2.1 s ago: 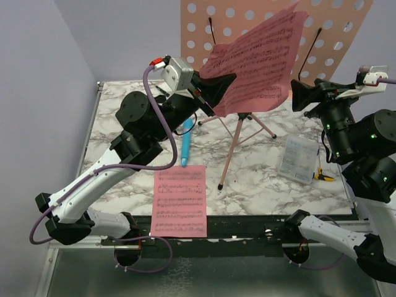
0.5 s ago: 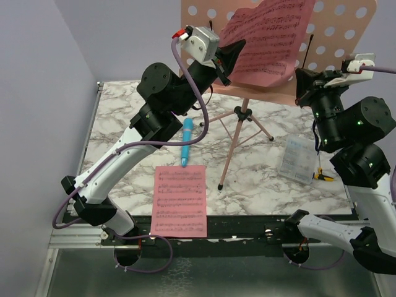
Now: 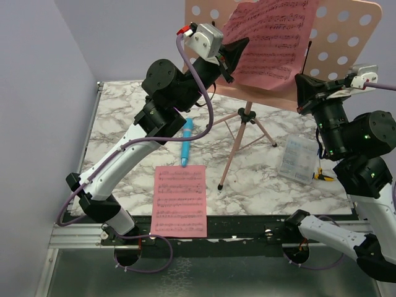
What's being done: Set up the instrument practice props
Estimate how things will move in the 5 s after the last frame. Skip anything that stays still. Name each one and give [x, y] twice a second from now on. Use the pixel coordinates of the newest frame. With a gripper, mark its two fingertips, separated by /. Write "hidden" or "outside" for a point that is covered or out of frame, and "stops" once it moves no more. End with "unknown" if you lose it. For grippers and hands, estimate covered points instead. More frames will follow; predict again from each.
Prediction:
pink sheet music page: [271, 42] [274, 41] [289, 45] [302, 52] [308, 54] [308, 54] [308, 55] [307, 58] [305, 63] stops
robot's left gripper: [247, 37]/[247, 37] [249, 34]/[249, 34] [267, 45]/[267, 45] [271, 49]/[274, 51] [258, 54]/[267, 64] [257, 58]/[258, 59] [258, 57]/[258, 57] [251, 50]/[251, 50] [250, 53]/[254, 56] [248, 47]/[260, 58] [261, 36]/[274, 55]
robot's right gripper: [298, 73]/[299, 73] [293, 75]/[294, 74] [289, 74]/[290, 74] [287, 75]/[288, 75] stops

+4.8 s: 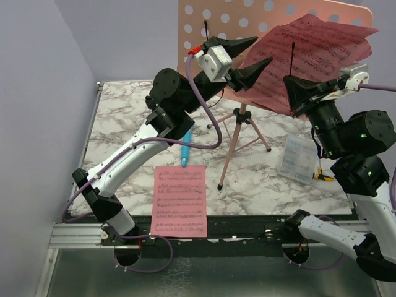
pink sheet music page: [304, 62] [308, 59] [309, 54] [299, 46] [291, 45] [290, 47] [291, 60] [295, 69] [303, 68] [308, 60] [310, 53]
robot's left gripper: [257, 37]/[270, 54] [273, 42]/[277, 50] [272, 38]/[272, 38] [254, 29]/[254, 29] [241, 24]/[241, 24] [245, 33]/[245, 33] [250, 41]/[250, 41] [251, 42]/[256, 45] [243, 41]/[256, 49] [235, 42]/[253, 54] [223, 52]/[244, 68]
robot's right gripper: [286, 75]/[287, 75] [285, 75]/[286, 75] [285, 75]/[286, 75] [284, 75]/[285, 75] [283, 76]/[283, 76] [283, 76]/[283, 76] [283, 76]/[283, 76] [282, 76]/[283, 76] [281, 74]/[288, 71] [278, 75]/[291, 70] [278, 76]/[297, 69]

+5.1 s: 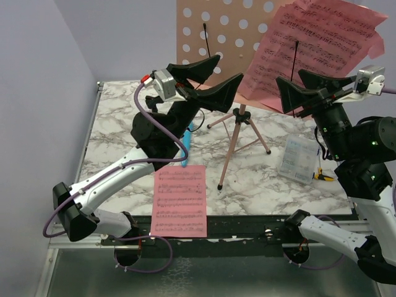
pink sheet music page: [179, 201] [179, 201] [179, 201] [179, 201] [179, 201] [182, 202] [186, 204] [191, 205] [191, 204] [193, 206] [194, 205]
robot's left gripper: [220, 55]/[241, 72] [200, 91]/[223, 109] [178, 146]/[199, 153] [170, 153]/[188, 150] [150, 168]/[166, 158] [150, 169]/[167, 159] [159, 174]/[173, 165] [169, 176]/[180, 169] [172, 171]/[182, 165] [170, 177]/[180, 172] [175, 174]/[181, 171]
robot's right gripper: [278, 76]/[299, 69] [286, 91]/[313, 80] [280, 141]/[300, 124] [250, 158]/[268, 150] [237, 163]/[254, 160] [234, 163]/[250, 160] [231, 163]/[247, 159] [231, 163]/[247, 159] [229, 162]/[245, 159] stops

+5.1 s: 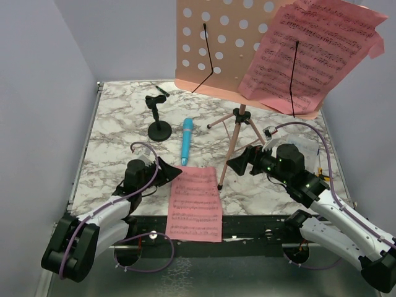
pink sheet music page: [194, 205] [193, 206] [192, 206] [187, 193] [175, 157] [182, 156] [198, 163] [206, 163] [211, 164] [215, 163] [216, 161]
robot's left gripper: [176, 173]/[182, 170] [175, 174]/[180, 172] [181, 174]/[184, 173] [183, 156]/[183, 156] [172, 134]/[172, 134] [179, 135]/[179, 135] [184, 136]/[184, 136] [191, 139]/[191, 139] [191, 134]/[192, 134] [186, 126]/[194, 143] [203, 147]/[205, 154]
robot's right gripper: [227, 161]/[243, 157] [227, 160]/[242, 157] [227, 160]/[242, 157] [226, 161]/[241, 157] [222, 160]/[235, 153] [222, 160]/[231, 145] [217, 165]/[223, 145] [219, 165]/[220, 152] [223, 161]/[223, 161] [225, 162]/[225, 161] [225, 158]/[225, 157]

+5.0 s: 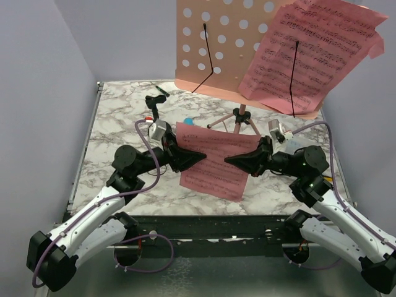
pink sheet music page: [216, 161] [212, 152] [209, 150] [209, 150] [211, 152] [213, 154] [222, 161] [234, 163] [240, 167] [230, 175] [226, 176]
robot's left gripper: [204, 148]/[206, 154] [201, 153]/[201, 153] [201, 153]/[201, 153] [201, 154]/[201, 154] [200, 150]/[202, 159] [199, 146]/[205, 165] [199, 145]/[207, 161] [190, 147]/[203, 154] [181, 150]/[193, 148] [176, 143]/[189, 146] [179, 142]/[191, 151]
robot's right gripper: [225, 158]/[225, 157] [224, 161]/[228, 146] [219, 164]/[220, 151] [220, 160]/[220, 149] [220, 155]/[220, 154] [222, 154]/[222, 154] [227, 149]/[227, 148] [239, 144]/[239, 144] [240, 144]/[240, 144] [234, 160]/[234, 160] [232, 163]/[232, 163]

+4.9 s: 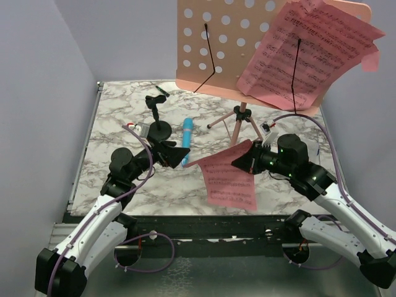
pink sheet music page: [227, 176] [224, 175] [230, 170] [230, 170] [232, 169] [234, 166] [237, 157] [243, 150] [245, 144] [234, 148] [243, 160]
robot's left gripper: [177, 142]/[189, 149] [175, 138]/[186, 151] [170, 136]/[183, 147] [174, 138]/[187, 147] [176, 139]/[188, 146] [172, 131]/[184, 141] [169, 118]/[182, 134] [169, 98]/[182, 112] [184, 100]/[194, 118] [198, 129]/[196, 153] [191, 121]/[198, 146]
robot's right gripper: [232, 162]/[233, 162] [231, 167]/[232, 167] [231, 166]/[231, 166] [231, 166]/[232, 166] [231, 168]/[231, 167] [234, 165]/[234, 164] [240, 161]/[240, 160] [247, 152]/[247, 151] [250, 152]/[250, 151] [242, 149]/[242, 149] [243, 140]/[243, 140]

